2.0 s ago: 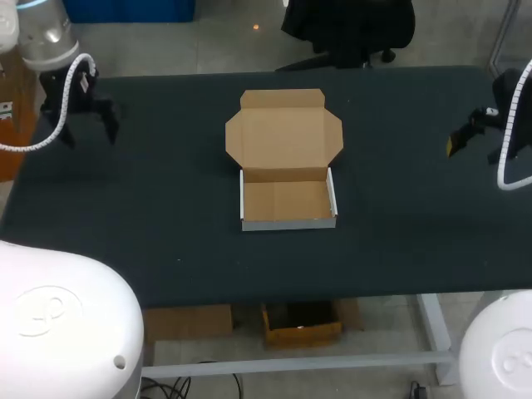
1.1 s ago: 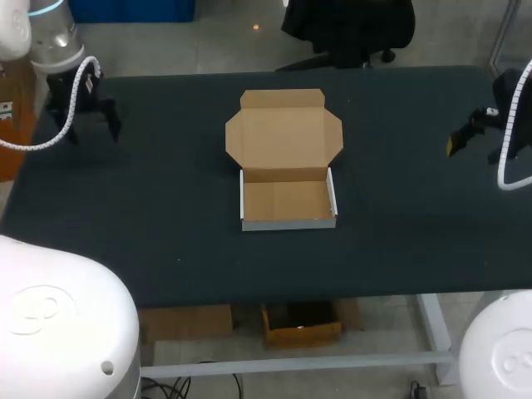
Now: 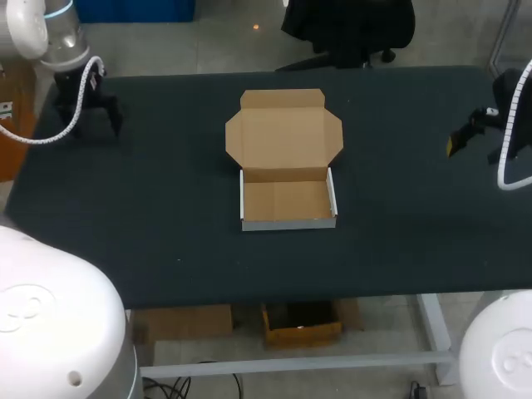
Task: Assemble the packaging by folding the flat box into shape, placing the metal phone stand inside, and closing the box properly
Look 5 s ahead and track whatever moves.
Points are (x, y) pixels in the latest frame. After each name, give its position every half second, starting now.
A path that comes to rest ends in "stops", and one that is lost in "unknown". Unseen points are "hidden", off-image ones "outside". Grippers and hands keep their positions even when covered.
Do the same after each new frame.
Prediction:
robot's left gripper: (96, 129) (95, 130) (98, 131) (99, 131) (95, 130) (94, 129) (90, 124) (90, 122) (88, 119) stops

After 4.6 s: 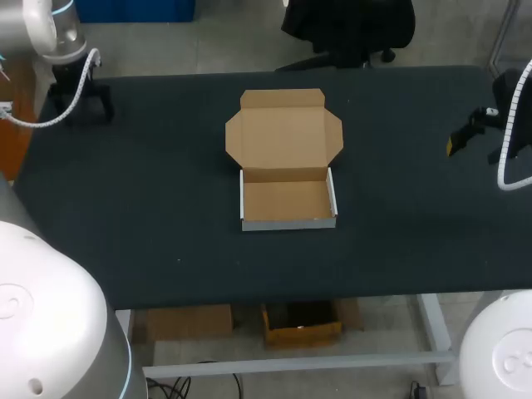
dark round metal phone stand: (90, 116) (90, 115) (90, 117) (91, 121) (91, 123) (92, 123) (94, 123) (99, 122) (105, 120) (110, 118) (111, 116)
robot's left gripper: (87, 116) (88, 116) (90, 121) (91, 126) (89, 127) (90, 126) (93, 129) (101, 125) (107, 124) (112, 120) (113, 118)

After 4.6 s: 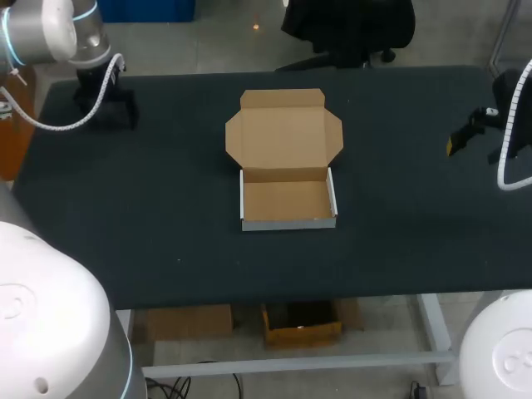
dark round metal phone stand: (111, 117) (111, 116) (109, 116) (104, 118) (102, 119) (101, 119) (101, 116) (101, 113) (101, 111) stops
robot's left gripper: (113, 120) (113, 118) (109, 118) (103, 124) (101, 124) (102, 122) (102, 118) (101, 116) (102, 113) (102, 110) (102, 108)

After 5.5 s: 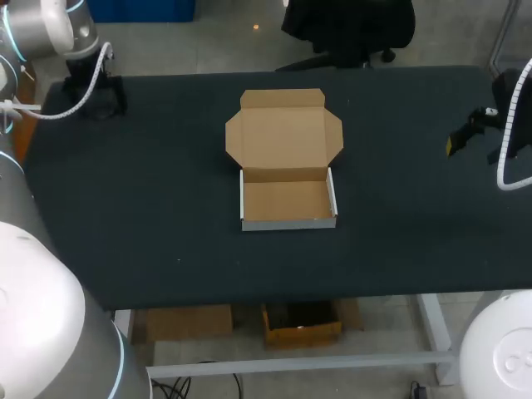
dark round metal phone stand: (101, 107) (100, 106) (100, 106) (100, 106) (100, 107) (100, 109) (99, 110) (99, 112) (99, 113) (100, 113) (104, 118)

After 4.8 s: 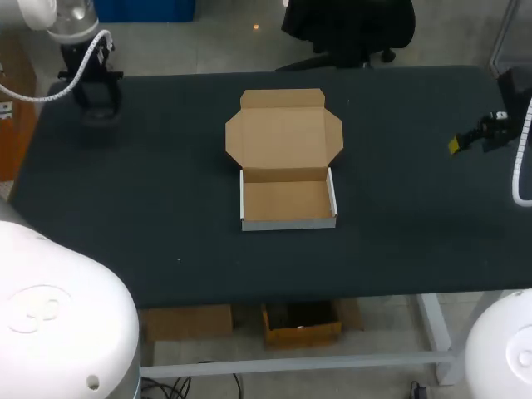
dark round metal phone stand: (101, 115) (109, 123) (129, 133) (143, 143) (151, 149) (159, 154) (166, 157) (183, 162) (194, 167) (196, 165) (217, 175)
robot's left gripper: (100, 104) (109, 114) (131, 124) (146, 131) (152, 139) (163, 144) (169, 145) (186, 150) (199, 154) (201, 151) (221, 164)
robot's right gripper: (474, 145) (478, 151) (485, 160) (467, 163) (456, 164) (450, 164) (437, 162) (436, 162) stops

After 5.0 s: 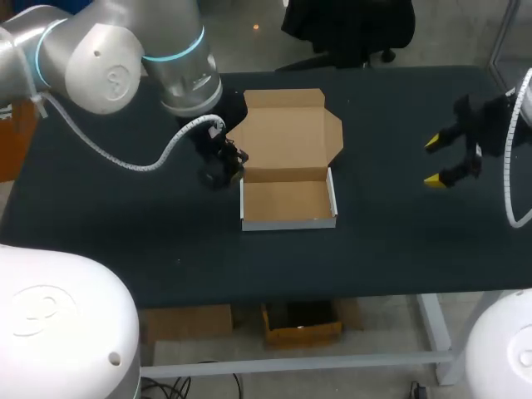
dark round metal phone stand: (217, 175) (237, 182) (256, 188) (271, 192) (279, 195) (282, 199) (284, 203) stops
robot's left gripper: (221, 164) (239, 170) (261, 176) (279, 179) (288, 184) (289, 189) (287, 191) (288, 190) (288, 193) (291, 194) (291, 199)
robot's right gripper: (432, 162) (416, 159) stops

